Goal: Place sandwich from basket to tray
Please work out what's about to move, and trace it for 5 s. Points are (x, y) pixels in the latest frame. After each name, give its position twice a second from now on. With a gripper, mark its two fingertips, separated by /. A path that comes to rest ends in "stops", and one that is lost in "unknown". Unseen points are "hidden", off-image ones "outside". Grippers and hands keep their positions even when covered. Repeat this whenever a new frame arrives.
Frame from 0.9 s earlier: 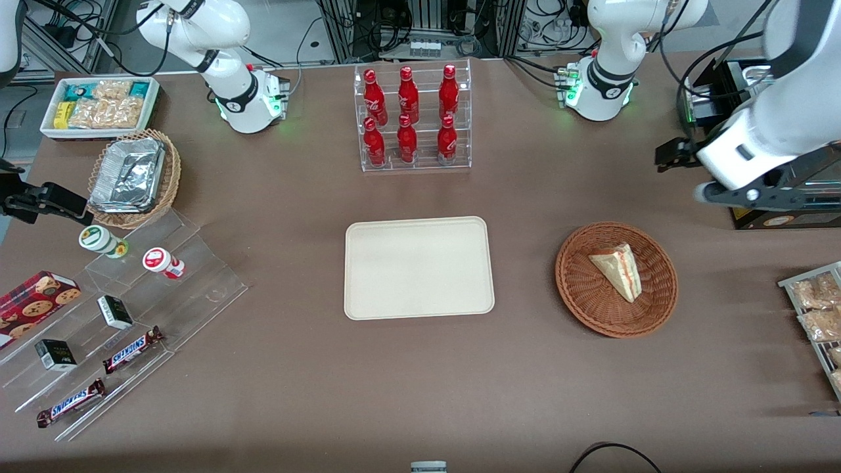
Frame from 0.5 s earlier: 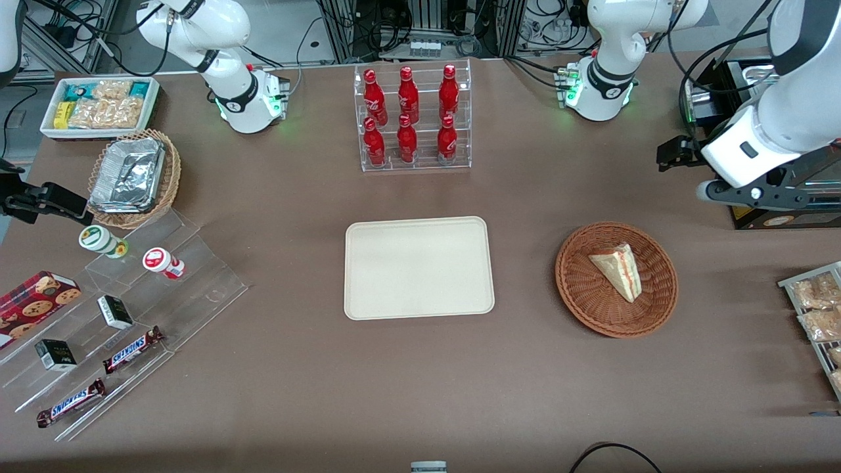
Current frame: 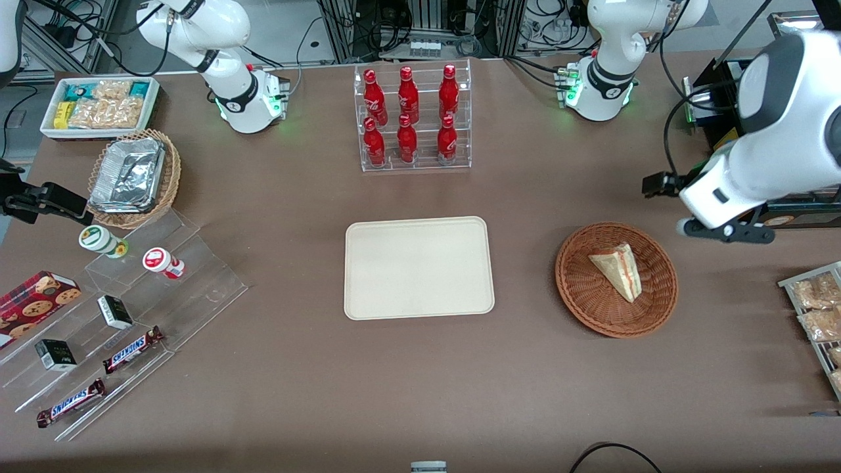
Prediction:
triangular sandwich: (618, 271) (618, 271) (618, 271) (618, 271) (618, 271) (618, 271) (615, 271) (574, 272) (533, 274) (482, 272) (434, 268)
gripper: (648, 194)/(697, 198) (626, 225)/(670, 229) (620, 247)/(658, 244) (614, 271)/(639, 248) (607, 270)/(632, 247) (606, 267)/(631, 245) (606, 268)/(624, 252) (618, 259)/(626, 253) (565, 256)/(571, 254) (478, 249)/(484, 248) (431, 248)/(437, 248)

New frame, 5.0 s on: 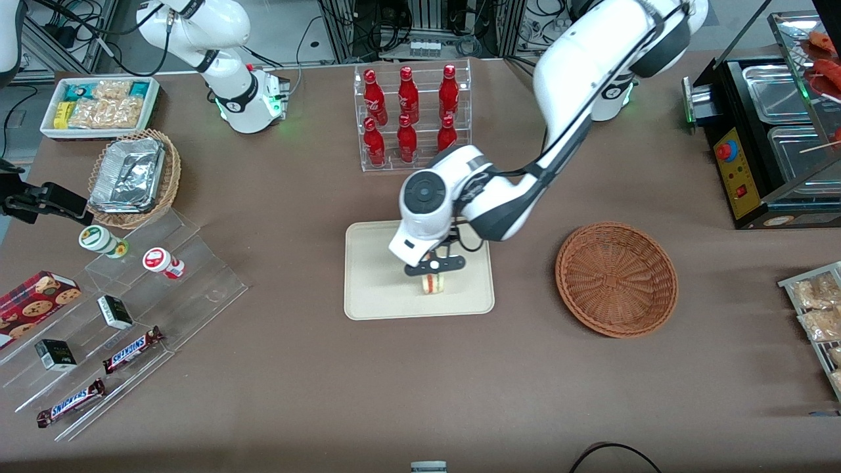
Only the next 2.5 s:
gripper: (428, 249)/(434, 248) (416, 254)/(422, 253) (404, 259)/(429, 253) (409, 252)/(446, 240) (481, 269)/(523, 261) (550, 256)/(596, 253)

